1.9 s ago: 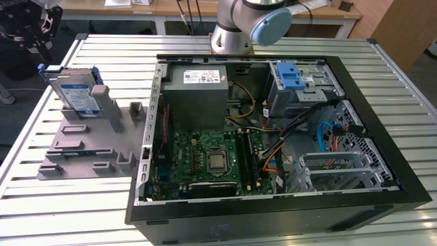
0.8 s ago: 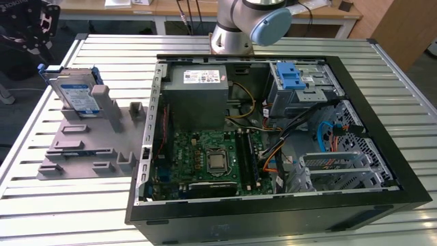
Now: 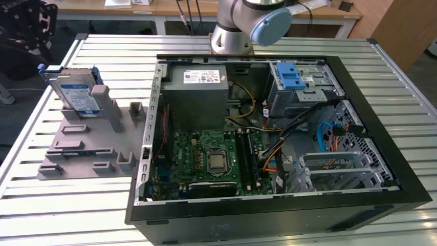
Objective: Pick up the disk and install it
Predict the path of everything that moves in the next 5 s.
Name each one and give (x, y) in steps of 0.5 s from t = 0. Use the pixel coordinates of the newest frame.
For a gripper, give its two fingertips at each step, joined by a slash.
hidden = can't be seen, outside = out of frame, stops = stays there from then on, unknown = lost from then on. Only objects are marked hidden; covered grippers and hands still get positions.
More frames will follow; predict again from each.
gripper: (51, 63)/(50, 63) (51, 63)/(50, 63) (50, 63)/(50, 64) (50, 64)/(50, 64) (50, 64)/(50, 64) (49, 63)/(49, 63) (50, 61)/(50, 62) (51, 61)/(49, 63) (54, 58)/(47, 68) (57, 58)/(46, 73) (58, 60)/(47, 76)

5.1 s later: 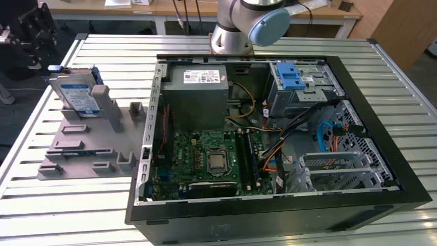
gripper: (58, 60)/(48, 77) (59, 63)/(49, 79) (60, 65)/(51, 82) (62, 68)/(53, 85) (64, 71)/(55, 88) (65, 74)/(57, 89) (65, 76)/(57, 90) (65, 78)/(59, 90) stops

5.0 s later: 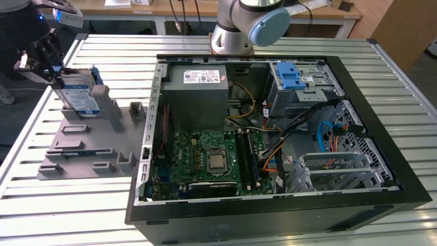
hard disk in blue caddy: (77, 90) (77, 90) (77, 90) (77, 90) (77, 90) (76, 88) (76, 87) (75, 86) (75, 85) stops
gripper: (65, 80)/(61, 90) (65, 81)/(61, 90) (65, 81)/(61, 90) (65, 81)/(61, 90) (64, 80)/(60, 88) (63, 78)/(59, 87) (62, 77)/(58, 85) (61, 76)/(57, 84) (60, 74)/(56, 82) stops

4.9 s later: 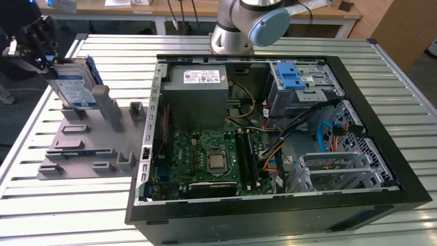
hard disk in blue caddy: (73, 82) (73, 81) (72, 80) (72, 79) (71, 77) (70, 75) (70, 75) (69, 74) stops
gripper: (59, 72)/(54, 80) (58, 71)/(53, 79) (57, 69)/(52, 77) (56, 68)/(51, 76) (55, 65)/(50, 74) (54, 64)/(49, 72) (54, 64)/(49, 72) (53, 63)/(48, 71) stops

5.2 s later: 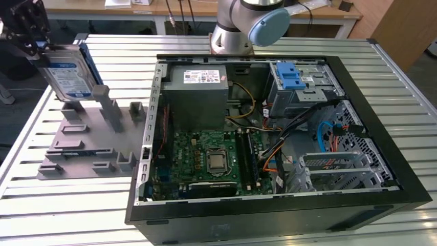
hard disk in blue caddy: (68, 71) (67, 70) (67, 69) (66, 69) (65, 66) (64, 64) (63, 61) (61, 58) (60, 55) (59, 53) (58, 51)
gripper: (51, 60)/(46, 68) (51, 59)/(46, 67) (50, 58)/(45, 66) (50, 57)/(44, 65) (48, 53)/(43, 62) (46, 51)/(41, 59) (44, 47)/(39, 56) (42, 44)/(37, 52) (41, 41)/(35, 49) (39, 38)/(34, 47) (38, 36)/(32, 44)

